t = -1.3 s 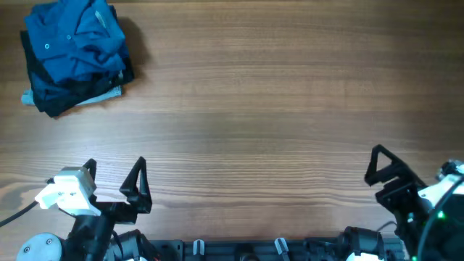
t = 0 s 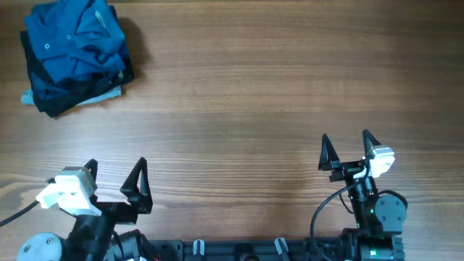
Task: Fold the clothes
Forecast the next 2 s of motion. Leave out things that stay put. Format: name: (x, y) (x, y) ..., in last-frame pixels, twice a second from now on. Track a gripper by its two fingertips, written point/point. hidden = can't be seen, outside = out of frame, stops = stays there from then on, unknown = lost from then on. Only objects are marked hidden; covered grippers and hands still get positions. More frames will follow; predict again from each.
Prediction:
robot's left gripper: (95, 158)/(140, 156) (95, 158)/(140, 156) (104, 159)/(149, 161) (135, 130)/(175, 145) (124, 135)/(164, 142)

